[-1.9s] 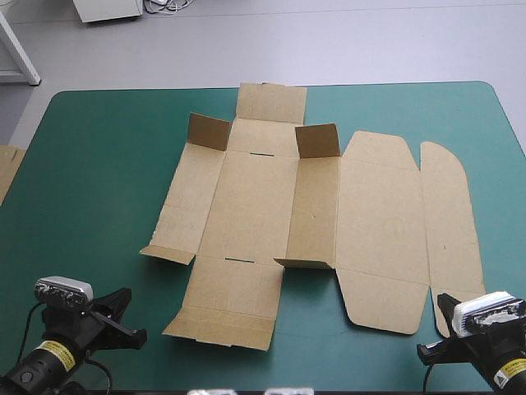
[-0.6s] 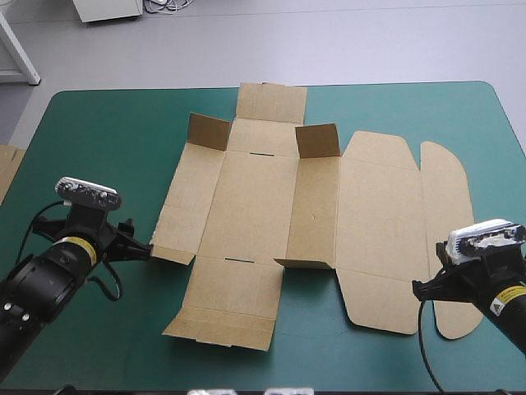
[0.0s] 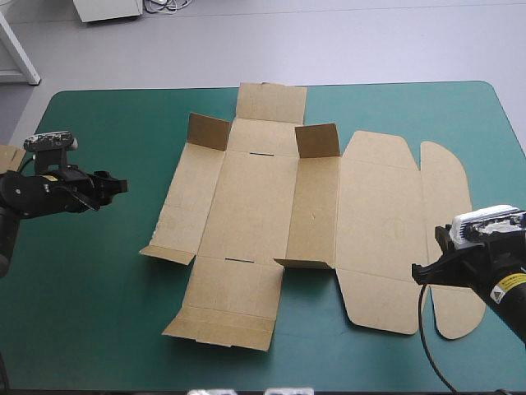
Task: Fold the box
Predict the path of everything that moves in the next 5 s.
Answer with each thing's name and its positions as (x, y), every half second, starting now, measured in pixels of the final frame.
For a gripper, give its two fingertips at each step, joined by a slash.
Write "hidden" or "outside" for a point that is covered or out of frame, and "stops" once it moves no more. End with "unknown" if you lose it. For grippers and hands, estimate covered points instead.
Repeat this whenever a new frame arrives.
brown cardboard box: (315, 222) (315, 222) (315, 222) (315, 222) (316, 221) (317, 218) (315, 204) (318, 185) (293, 230) (298, 230) (303, 232)
left gripper: (100, 174)/(107, 176) (150, 201)/(150, 207) (165, 216)/(163, 223) (181, 217)/(179, 222) (192, 229)/(188, 233) (194, 217)/(191, 221) (196, 170)/(193, 175) (214, 151)/(210, 155) (224, 165)/(220, 162) (236, 160)/(234, 154) (244, 154)/(243, 147)
right gripper: (436, 230)/(441, 227) (441, 197)/(447, 194) (439, 180)/(445, 178) (439, 179)/(445, 176) (439, 179)/(445, 176) (439, 179)/(445, 176) (445, 165)/(451, 163) (447, 163)/(453, 160) (443, 159)/(449, 156) (450, 156)/(456, 153) (466, 158)/(472, 155)

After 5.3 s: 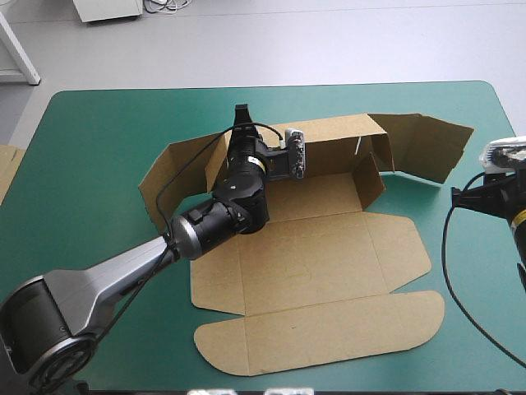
brown cardboard box: (306, 235) (311, 234) (316, 233) (321, 236) (323, 238) (323, 240) (318, 243) (313, 245) stops
left gripper: (246, 150)/(245, 143) (249, 150)/(248, 144) (251, 151)/(251, 144) (255, 151)/(254, 145) (258, 152)/(257, 146) (258, 152)/(257, 146) (258, 152)/(257, 146) (259, 150)/(259, 143) (263, 143)/(263, 135) (266, 138)/(267, 130) (269, 137)/(270, 129)
right gripper: (485, 164)/(490, 160) outside outside (503, 100)/(505, 105) (471, 111)/(471, 117) (442, 127)/(444, 132) (426, 150)/(427, 155) (413, 172)/(414, 178) (399, 187)/(400, 193) (391, 193)/(393, 199) (389, 190)/(391, 196)

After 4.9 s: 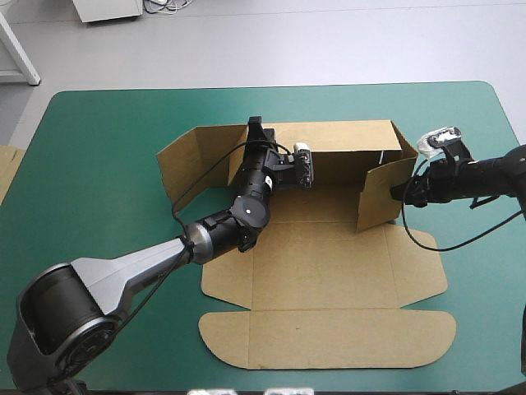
brown cardboard box: (310, 244) (310, 244) (311, 244) (311, 244) (310, 241) (307, 245) (309, 247) (312, 249) (313, 252) (314, 258) (321, 265)
left gripper: (269, 137)/(270, 129) (269, 137)/(270, 129) (269, 137)/(270, 129) (268, 137)/(269, 128) (266, 140)/(267, 129) (279, 166)/(282, 134) (215, 155)/(216, 139) (151, 143)/(149, 144) (105, 149)/(106, 156) (105, 173)/(107, 179) (105, 173)/(107, 179)
right gripper: (390, 190)/(392, 197) (382, 185)/(383, 192) (373, 180)/(375, 187) (379, 183)/(381, 187) (377, 177)/(382, 181) (372, 179)/(378, 183) (374, 178)/(379, 182) (375, 178)/(381, 181) (376, 179)/(382, 182) (381, 184)/(387, 187) (391, 190)/(396, 195)

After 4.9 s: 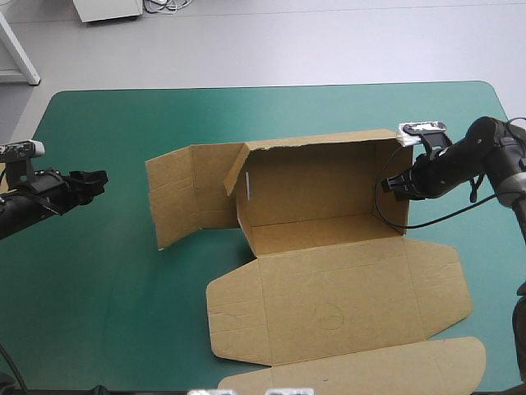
brown cardboard box: (320, 265) (323, 265) (325, 266) (323, 265) (321, 264) (314, 263) (324, 261) (323, 253) (323, 253) (318, 251) (313, 249)
right gripper: (392, 191)/(398, 196) (387, 187)/(392, 192) (382, 186)/(387, 190) (379, 194)/(388, 194) (376, 203)/(389, 198) (378, 205)/(387, 199) (381, 197)/(388, 196) (377, 180)/(384, 181) (363, 160)/(370, 162) (364, 168)/(371, 169) (366, 176)/(373, 176)

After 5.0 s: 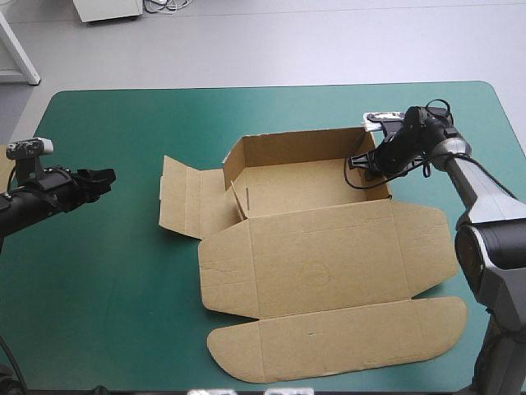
brown cardboard box: (312, 249) (326, 235) (329, 236) (329, 222) (329, 209) (325, 177) (316, 172) (315, 175) (314, 171) (321, 167) (333, 169)
left gripper: (113, 171)/(115, 177) (111, 170)/(113, 176) (111, 170)/(113, 176) (109, 172)/(111, 178) (108, 174)/(110, 181) (98, 173)/(99, 179) (132, 177)/(134, 182) (161, 170)/(162, 173) (184, 155)/(184, 159) (195, 130)/(196, 134) (216, 115)/(217, 120)
right gripper: (366, 176)/(373, 176) (380, 161)/(388, 161) (387, 164)/(394, 165) (387, 151)/(394, 152) (388, 137)/(394, 139) (399, 109)/(405, 113) (392, 100)/(399, 104) (390, 101)/(396, 106) (389, 100)/(396, 104) (395, 102)/(401, 106) (403, 104)/(410, 108)

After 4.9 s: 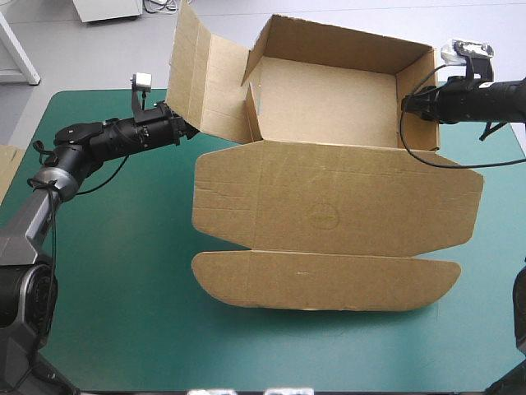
brown cardboard box: (328, 166) (348, 176) (347, 180) (341, 180) (321, 171) (317, 172) (319, 176) (331, 171) (335, 172) (341, 172) (349, 175)
left gripper: (213, 117)/(214, 122) (224, 109)/(225, 115) (229, 116)/(230, 122) (159, 105)/(160, 111) (118, 127)/(119, 133) (152, 131)/(152, 137) (181, 129)/(181, 134) (216, 120)/(216, 126) (223, 107)/(224, 113) (229, 87)/(230, 93) (243, 85)/(244, 93)
right gripper: (402, 104)/(408, 108) (407, 105)/(413, 109) (405, 105)/(412, 109) (405, 105)/(411, 109) (394, 98)/(401, 102) (391, 96)/(397, 100) (391, 98)/(398, 102) (396, 96)/(402, 100) (399, 97)/(406, 101) (401, 98)/(407, 102) (402, 100)/(409, 104)

